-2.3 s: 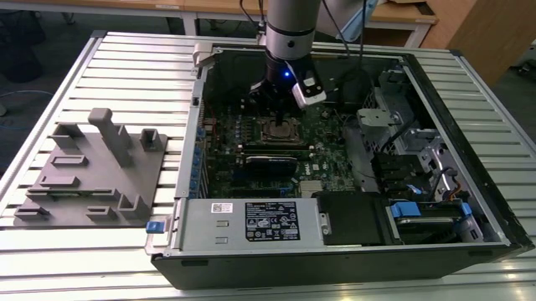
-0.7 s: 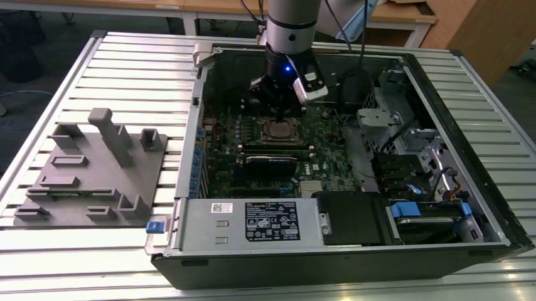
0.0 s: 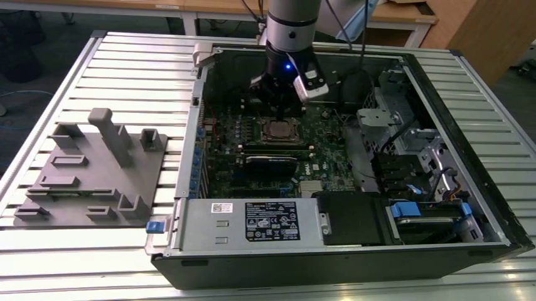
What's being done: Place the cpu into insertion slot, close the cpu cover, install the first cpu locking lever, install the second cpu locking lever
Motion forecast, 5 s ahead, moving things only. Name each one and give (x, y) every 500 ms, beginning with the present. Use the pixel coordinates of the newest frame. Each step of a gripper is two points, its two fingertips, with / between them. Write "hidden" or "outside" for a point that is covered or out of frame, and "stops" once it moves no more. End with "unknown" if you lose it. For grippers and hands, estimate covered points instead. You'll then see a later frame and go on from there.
gripper: (280, 124)/(280, 124) (280, 123)/(280, 123) (280, 121)/(280, 121) (280, 119)/(280, 119) (281, 117)/(281, 117) (281, 115)/(281, 115) (281, 115)/(281, 115) (280, 115)/(280, 115) (275, 115)/(275, 115) stops

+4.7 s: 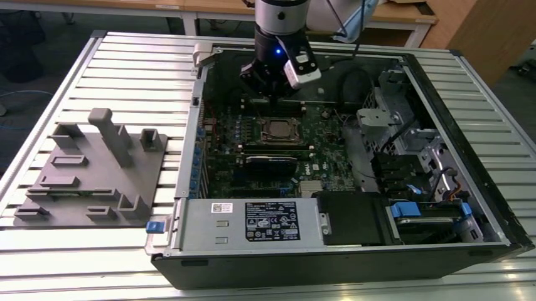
gripper: (273, 115)/(273, 115) (273, 113)/(273, 113) (273, 113)/(273, 113) (273, 113)/(273, 113) (272, 113)/(272, 113) (269, 113)/(269, 113) (266, 113)/(266, 113) (265, 114)/(265, 114) stops

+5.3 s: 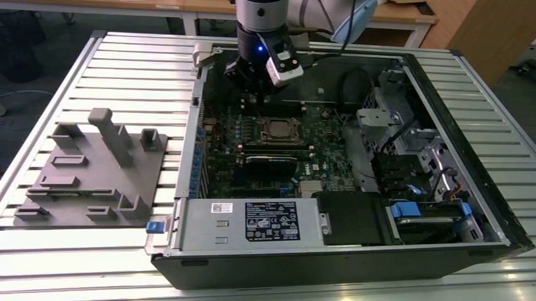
gripper: (261, 114)/(261, 114) (259, 114)/(259, 114) (256, 114)/(256, 114) (255, 114)/(255, 114) (254, 114)/(254, 114) (251, 114)/(251, 114) (249, 113)/(249, 113) stops

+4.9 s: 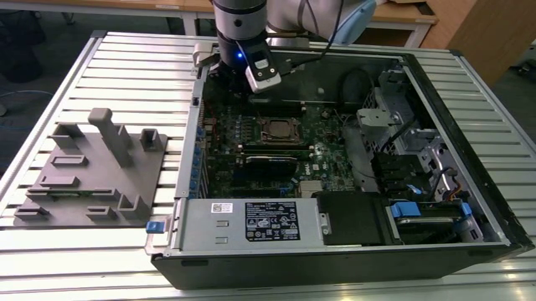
metal cpu locking lever: (255, 108) (255, 108) (255, 108) (255, 108) (255, 108) (255, 107) (255, 107) (259, 106) (262, 106) (265, 105) (272, 110)
gripper: (246, 111)/(246, 111) (246, 110)/(246, 110) (246, 109)/(246, 109) (245, 108)/(245, 108) (244, 105)/(244, 105) (244, 105)/(244, 105) (247, 105)/(247, 105) (252, 105)/(251, 105) (257, 105)/(257, 105) (262, 105)/(262, 105) (263, 105)/(263, 105)

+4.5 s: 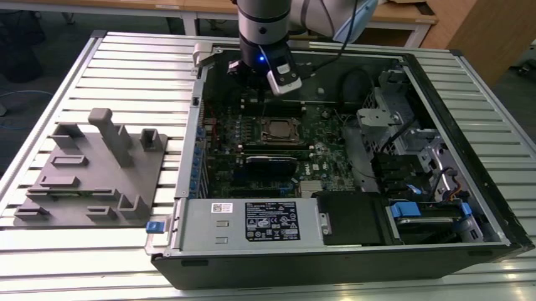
metal cpu locking lever: (265, 105) (272, 110) stops
gripper: (262, 105)/(262, 105) (263, 105)/(263, 105) (263, 105)/(263, 105) (264, 106)/(264, 105) (267, 106)/(267, 106) (268, 106)/(268, 106) (268, 106)/(268, 106) (269, 106)/(268, 106) (270, 107)/(270, 107) (274, 107)/(274, 107) (276, 108)/(276, 107)

